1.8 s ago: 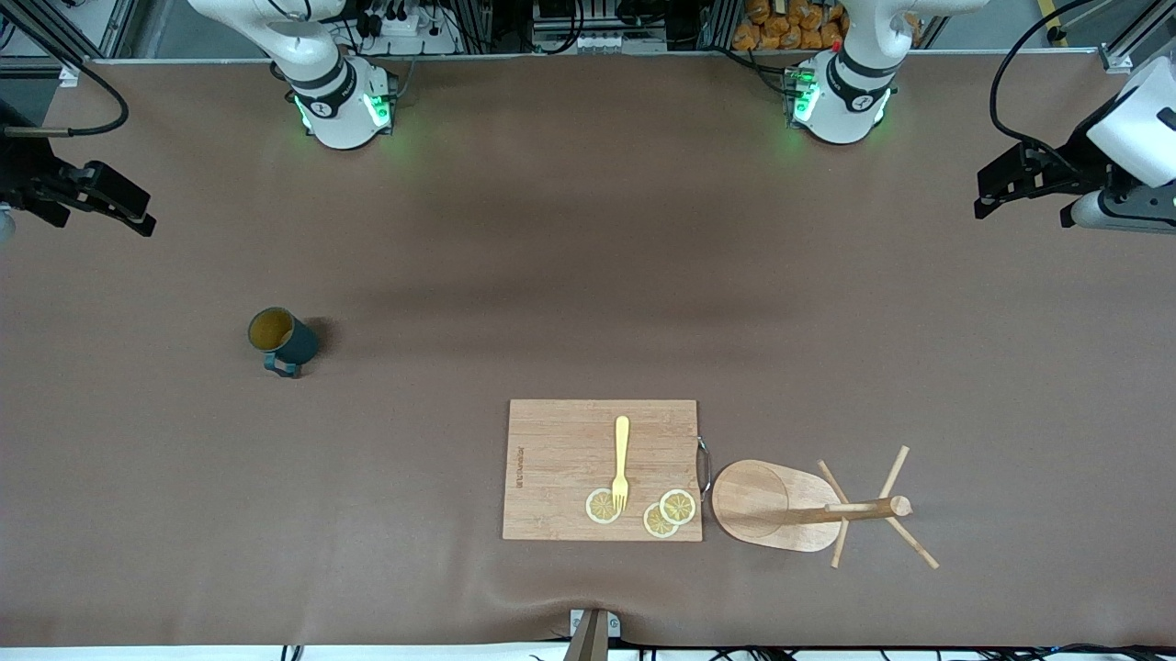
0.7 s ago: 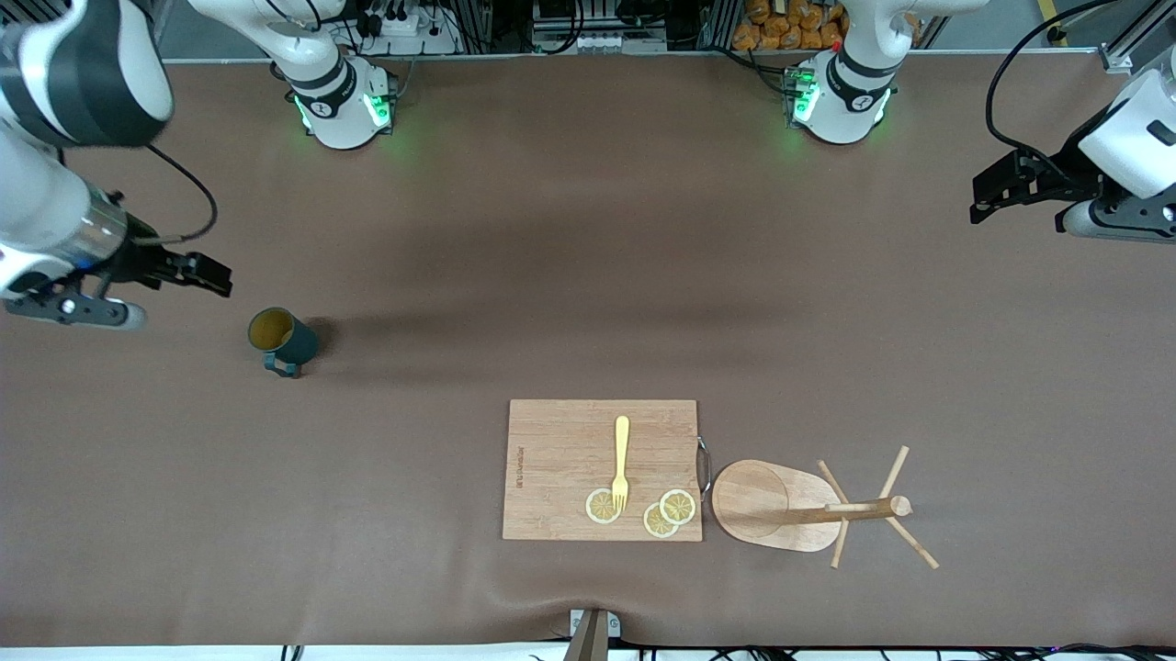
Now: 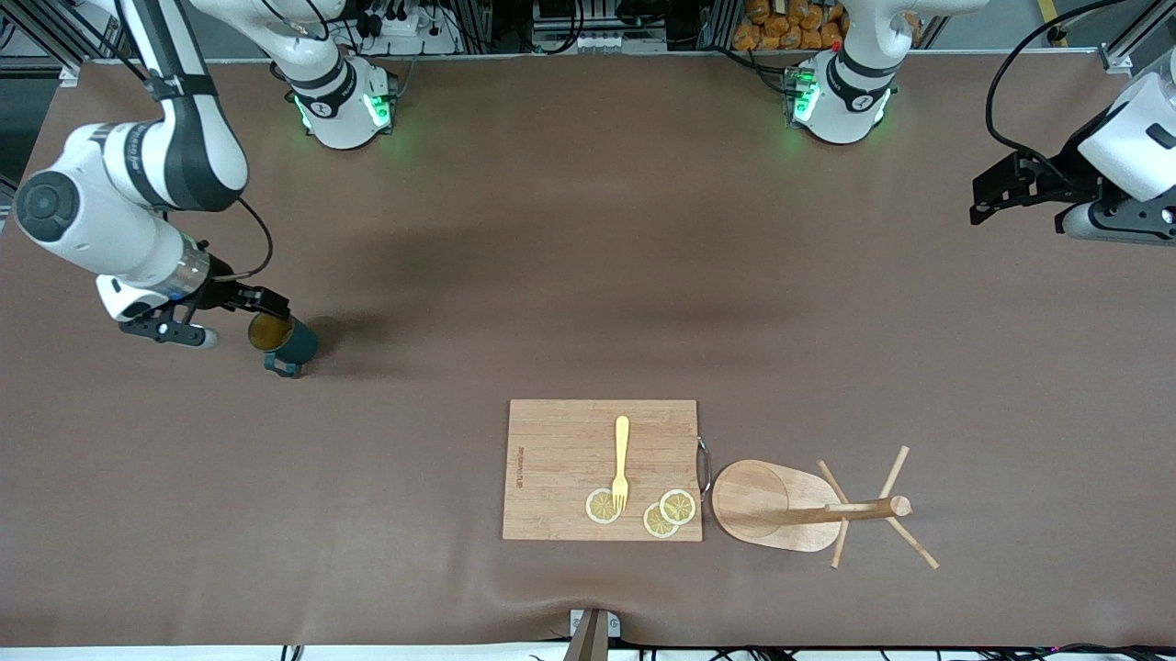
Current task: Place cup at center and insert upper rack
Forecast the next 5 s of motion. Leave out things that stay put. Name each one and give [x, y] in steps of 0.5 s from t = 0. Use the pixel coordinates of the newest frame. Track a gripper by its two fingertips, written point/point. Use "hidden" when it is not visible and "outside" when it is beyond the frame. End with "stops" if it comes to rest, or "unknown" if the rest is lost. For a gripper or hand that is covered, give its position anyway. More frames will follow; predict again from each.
dark teal mug: [283, 340] [283, 340] [285, 340] [291, 340] [301, 336] [315, 327] [345, 324] [394, 319] [472, 309] [551, 300] [604, 292]
robot's left gripper: [974, 219]/[1053, 226] [974, 220]/[1052, 227] [972, 221]/[1050, 228] [972, 222]/[1049, 229] [972, 223]/[1050, 230] [980, 229]/[1059, 235] [993, 236]/[1073, 241] [995, 239]/[1073, 243] [998, 246]/[1076, 249] [976, 262]/[1051, 266] [972, 272]/[1045, 276]
robot's right gripper: [235, 306]/[283, 315] [266, 327]/[306, 334] [291, 330]/[318, 334] [301, 332]/[304, 332] [306, 324]/[308, 324] [334, 319]/[337, 319] [346, 320]/[348, 321] [401, 318]/[403, 320] [485, 316]/[487, 318] [562, 305]/[562, 307] [609, 305]/[609, 307]

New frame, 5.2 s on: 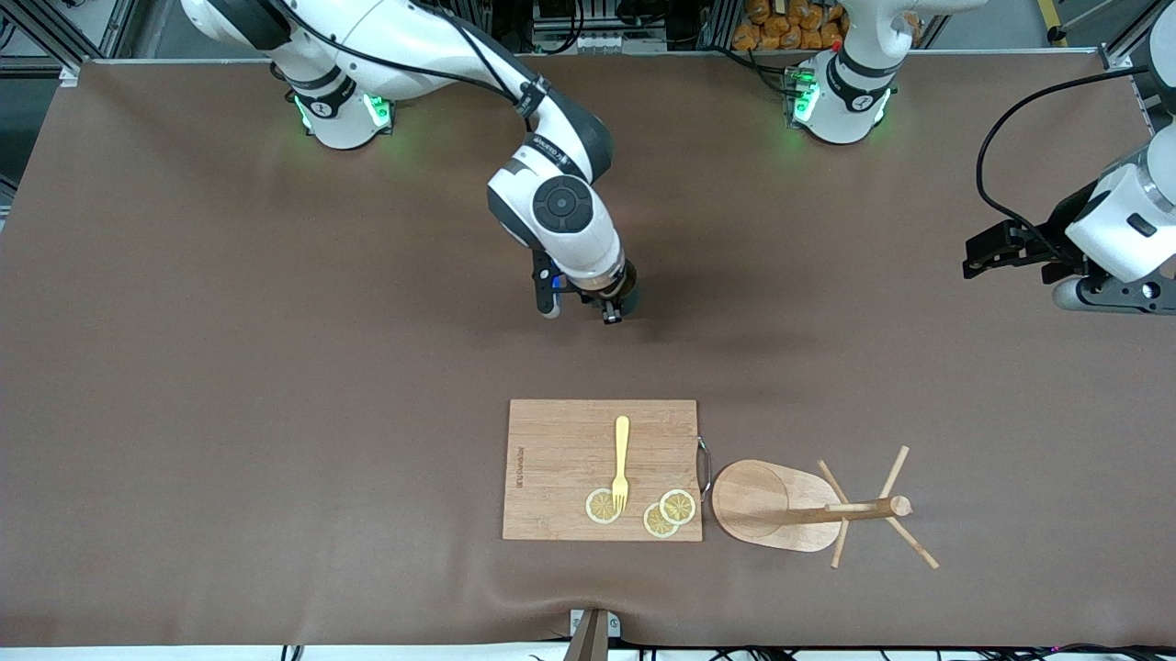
robot's left gripper: [968, 273]/[1041, 277] [967, 272]/[1039, 276] [967, 270]/[1040, 274] [958, 267]/[1031, 272] [930, 266]/[1001, 268] [891, 270]/[960, 271] [769, 275]/[833, 274] [652, 267]/[712, 258] [573, 271]/[622, 254] [557, 271]/[600, 250] [560, 266]/[601, 243]
robot's right gripper: [616, 301]/[617, 303] [630, 289]/[630, 291] [628, 291]/[629, 296] [622, 278]/[628, 316] [616, 265]/[623, 314] [560, 250]/[571, 306] [438, 250]/[464, 308] [310, 262]/[355, 308] [175, 259]/[235, 280] [58, 249]/[127, 250] [55, 226]/[125, 226]

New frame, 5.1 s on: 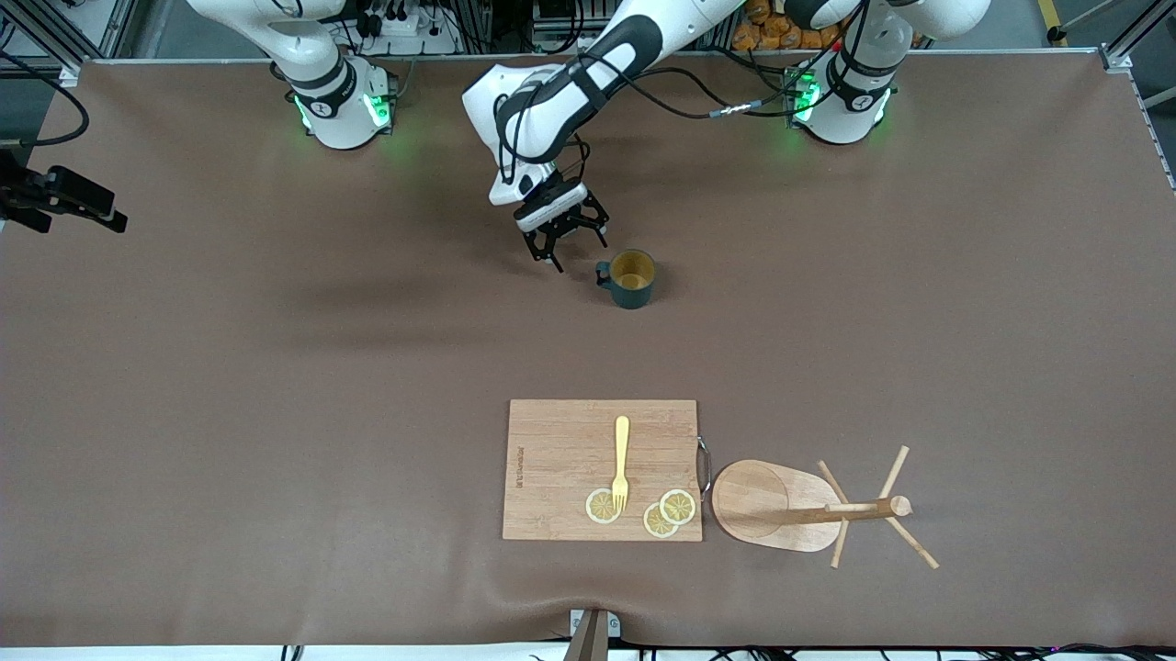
dark teal mug: [630, 279] [632, 284] [632, 285] [623, 292] [621, 308] [673, 358] [725, 424] [759, 494] [773, 530] [771, 524] [802, 526]
robot's left gripper: [563, 267]/[603, 244] [570, 287]/[611, 267] [567, 302]/[609, 285] [578, 314]/[603, 305] [589, 318]/[592, 317] [614, 361]/[617, 359] [690, 454]/[692, 452] [757, 547]/[757, 543] [777, 572]/[775, 569] [774, 564]/[772, 561] [807, 566]/[804, 563]
robot's right gripper: [53, 226]/[123, 226] [31, 239]/[104, 243] [39, 240]/[111, 247] [38, 241]/[111, 248] [33, 242]/[106, 249] [32, 242]/[105, 249] [35, 242]/[108, 249] [37, 243]/[110, 250] [40, 243]/[113, 251] stops

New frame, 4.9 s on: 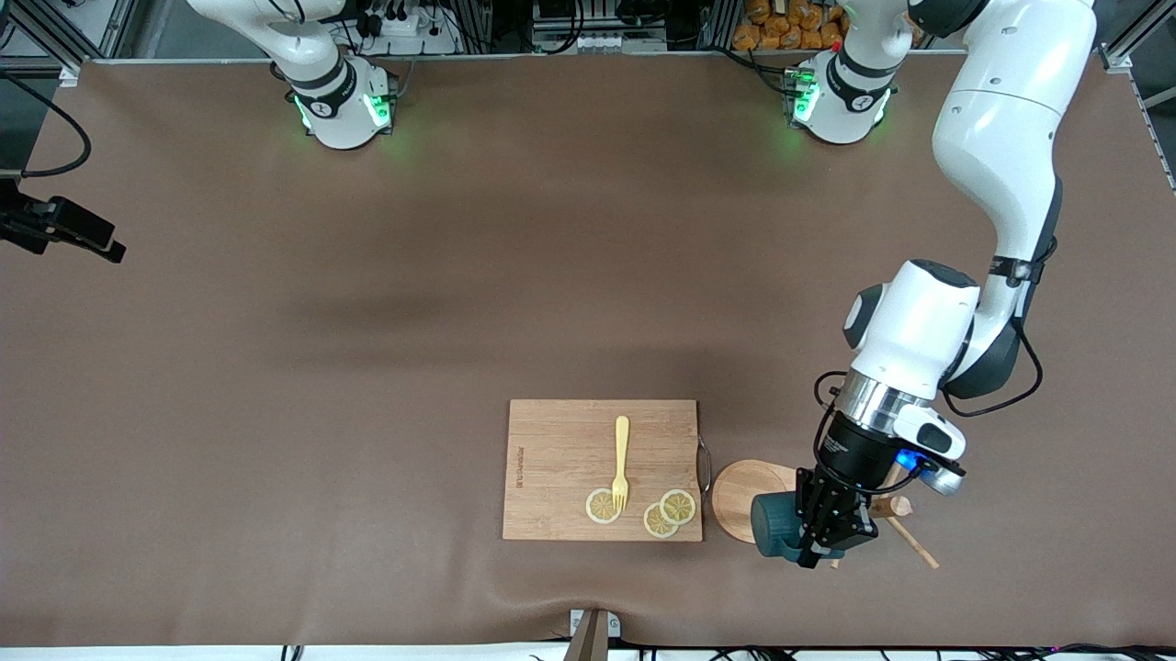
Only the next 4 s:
dark teal mug: [797, 527] [820, 521] [827, 513] stops
robot's left gripper: [804, 567]/[802, 564] [835, 563]/[833, 560] [845, 558]/[834, 546] [880, 560]/[838, 514] [904, 539]/[868, 485] [919, 494]/[915, 439] [920, 392]/[961, 351] [939, 294]/[1007, 277] [932, 227]/[1010, 229]

